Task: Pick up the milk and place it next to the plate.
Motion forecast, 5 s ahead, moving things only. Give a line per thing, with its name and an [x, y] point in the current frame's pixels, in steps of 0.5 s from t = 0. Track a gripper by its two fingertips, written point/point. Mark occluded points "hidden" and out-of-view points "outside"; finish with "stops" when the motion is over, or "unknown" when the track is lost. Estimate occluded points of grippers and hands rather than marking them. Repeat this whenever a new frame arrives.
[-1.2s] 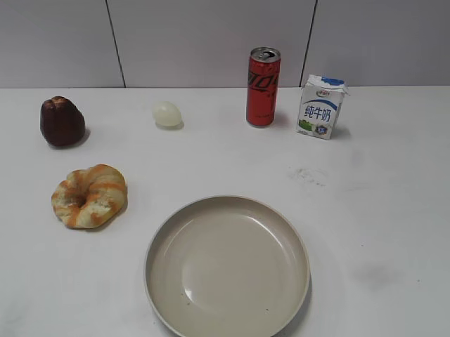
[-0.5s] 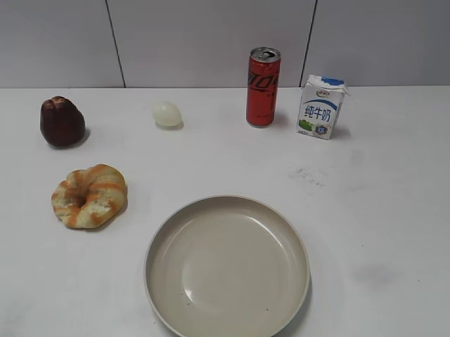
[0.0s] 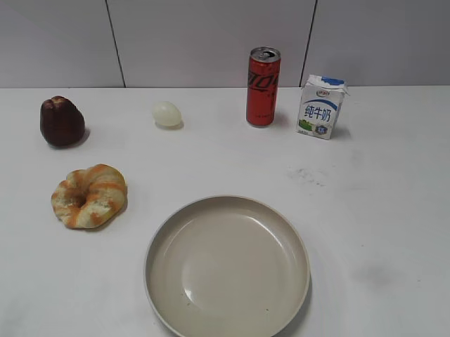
white and blue milk carton: [321, 107] [321, 107] [321, 107] [321, 107] [321, 107] [322, 106] [320, 83] [310, 40] [228, 113] [219, 143] [223, 157]
robot's right gripper: outside outside [387, 30]/[419, 18] [335, 64]/[352, 46] [320, 107]/[333, 89] [315, 114]/[322, 105] [330, 80]/[337, 71] [301, 43]/[310, 32] [219, 126]/[224, 111] [219, 155]/[224, 139] [220, 170]/[225, 152]

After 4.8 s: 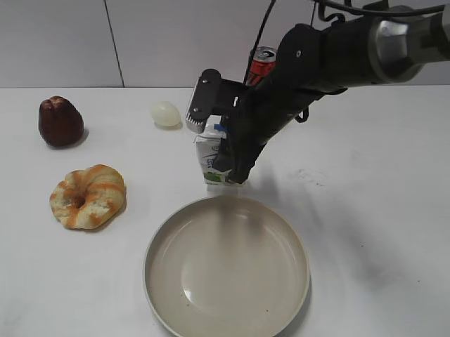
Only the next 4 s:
white and blue milk carton: [221, 153] [224, 161] stops
robot's right gripper: [220, 165]/[224, 149] [219, 175]/[227, 144] [235, 102]/[253, 71] [355, 7]/[389, 1] [398, 51]/[434, 43] [446, 95]/outside outside outside outside

